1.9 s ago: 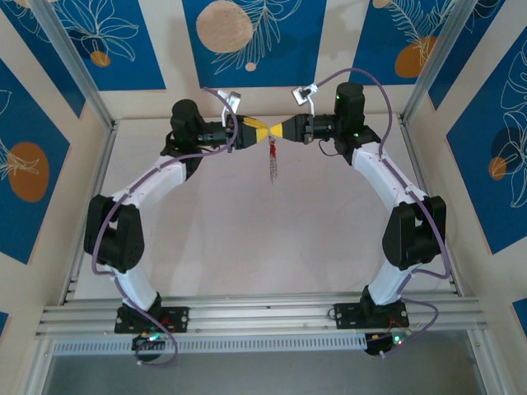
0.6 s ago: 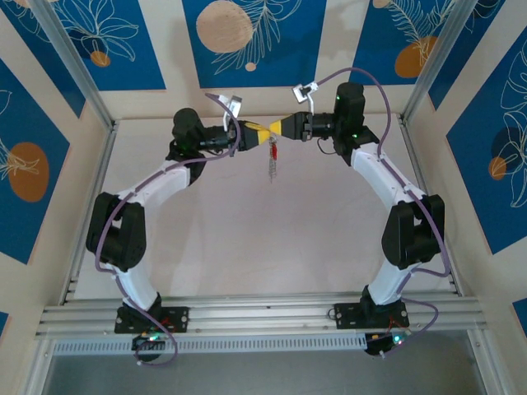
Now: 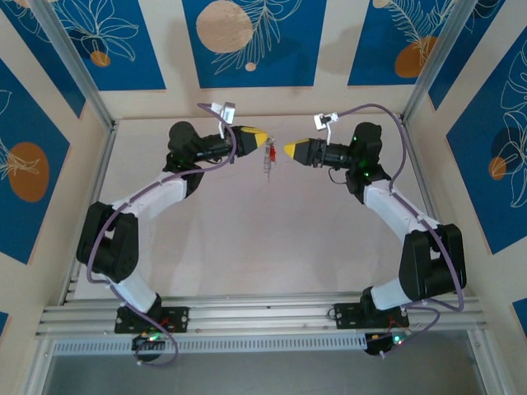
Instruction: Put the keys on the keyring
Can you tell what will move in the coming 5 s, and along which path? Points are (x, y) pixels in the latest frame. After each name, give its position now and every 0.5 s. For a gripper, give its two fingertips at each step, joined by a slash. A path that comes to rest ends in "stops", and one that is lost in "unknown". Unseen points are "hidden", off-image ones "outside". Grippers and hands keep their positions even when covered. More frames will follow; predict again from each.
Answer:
metal keyring holder with rings: (268, 159) (273, 160) (270, 165) (263, 160) (257, 153) (261, 161) (264, 163) (263, 157) (261, 156) stops
key with red tag: (273, 154) (273, 152) (272, 151) (264, 153) (259, 153) (265, 148) stops
robot's right gripper: (284, 148)/(286, 146) (276, 153)/(278, 149) (270, 156)/(272, 153) (268, 157)/(268, 157) (261, 158)/(261, 158) (277, 168)/(280, 166) (288, 140)/(294, 137) (274, 133)/(276, 129) (265, 136)/(266, 132) (267, 136)/(267, 135) (269, 135)/(269, 135)

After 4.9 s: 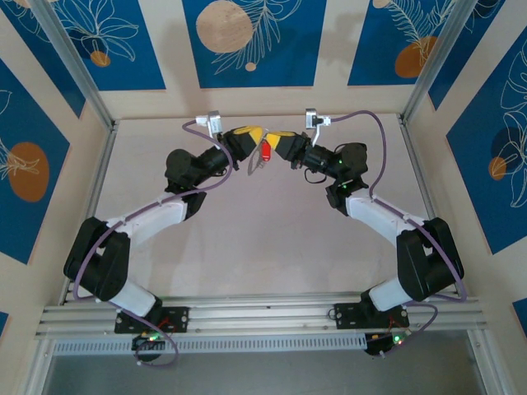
metal keyring holder with rings: (257, 156) (260, 156) (262, 156) (268, 155) (271, 156) (270, 156) (266, 165) (264, 162) (265, 162) (266, 162) (262, 158)

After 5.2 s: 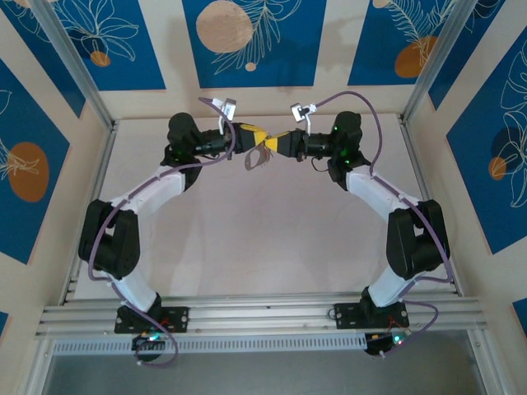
metal keyring holder with rings: (258, 155) (256, 159) (249, 151) (258, 155) (265, 156) (268, 157) (263, 158) (263, 157) (281, 154) (275, 170) (268, 175)
key with red tag: (264, 149) (259, 147) (254, 144) (262, 144) (264, 146) (266, 146) (267, 146) (267, 146) (282, 144) (275, 156) (272, 162)
robot's left gripper: (266, 134)/(266, 134) (260, 131)/(260, 131) (258, 126)/(258, 126) (260, 126)/(260, 126) (264, 127)/(264, 127) (266, 128)/(266, 129) (267, 129)/(267, 129) (267, 128)/(267, 130) (257, 125)/(258, 130) (263, 136)/(264, 142) (264, 143)/(265, 148)
robot's right gripper: (265, 143)/(265, 143) (264, 140)/(264, 140) (257, 139)/(257, 139) (280, 150)/(280, 149) (281, 131)/(283, 129) (271, 130)/(272, 128) (269, 131)/(270, 130) (271, 131)/(271, 130) (280, 130)/(280, 130) (274, 143)/(275, 143) (270, 149)/(270, 148)

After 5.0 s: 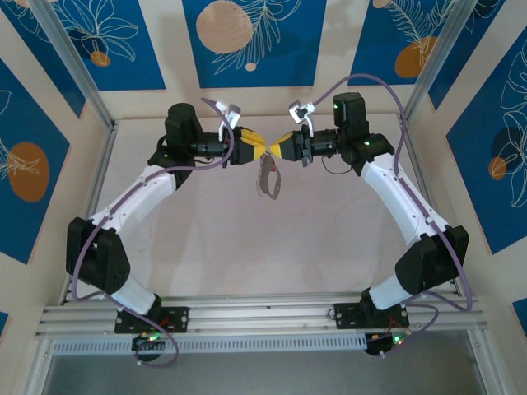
metal keyring holder with rings: (268, 175) (272, 172) (269, 169) (269, 161) (267, 158) (265, 162) (264, 167) (274, 163) (270, 172) (266, 172) (269, 169)
key with red tag: (272, 162) (273, 161) (273, 158) (273, 153) (273, 151) (274, 151) (275, 151) (282, 147) stops
robot's left gripper: (264, 143)/(265, 148) (268, 147)/(269, 149) (268, 144)/(268, 144) (267, 136)/(267, 136) (269, 138)/(269, 138) (269, 138)/(269, 138) (269, 138)/(269, 138) (270, 140)/(270, 140) stops
robot's right gripper: (270, 149)/(270, 148) (270, 149)/(270, 148) (286, 147)/(288, 144) (278, 160)/(282, 154) (266, 158)/(269, 153) (266, 159)/(266, 158) (258, 168)/(258, 167) (278, 158)/(278, 158) (280, 159)/(280, 158) (275, 154)/(275, 153) (282, 154)/(282, 153)

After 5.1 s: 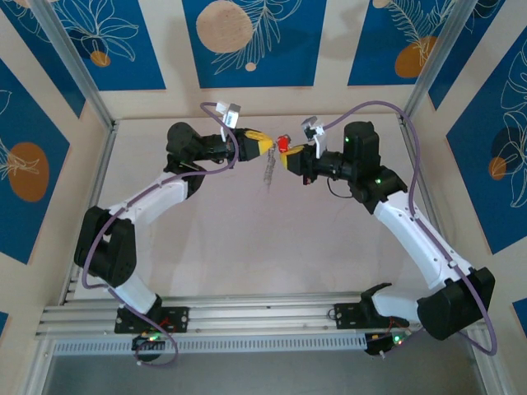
metal keyring holder with rings: (270, 169) (278, 165) (278, 159) (278, 153) (278, 150) (279, 154) (279, 159) (277, 163) (274, 171) (275, 182) (275, 182)
key with red tag: (283, 145) (284, 149) (286, 144) (288, 139) (290, 137) (292, 146) (294, 154) (293, 165) (288, 181) (287, 205) (290, 207)
robot's left gripper: (272, 143)/(272, 143) (273, 143)/(273, 143) (273, 143)/(273, 143) (273, 141)/(272, 145) (268, 143)/(267, 149) (253, 146)/(254, 153) (248, 151)/(250, 158) (248, 153)/(251, 160) (249, 154)/(251, 160) (249, 154)/(252, 161) (223, 147)/(241, 163)
robot's right gripper: (282, 155)/(282, 155) (283, 159)/(283, 159) (278, 154)/(278, 154) (282, 150)/(283, 150) (287, 147)/(287, 147) (280, 147)/(280, 147) (286, 151)/(287, 151) (291, 174)/(291, 174) (286, 190)/(286, 191) (283, 216)/(294, 216) (308, 181)/(329, 183)

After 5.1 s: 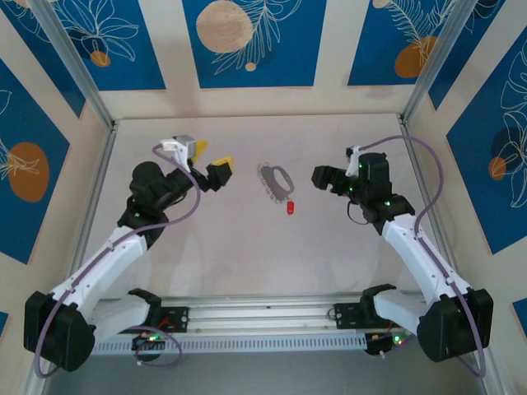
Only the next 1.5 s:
robot's left gripper: (206, 143)/(230, 157) (151, 174)/(181, 176) (158, 192)/(186, 195) (162, 181)/(190, 185)
robot's right gripper: (317, 172)/(340, 176) (342, 162)/(369, 172) (346, 179)/(374, 184) (336, 184)/(363, 185)

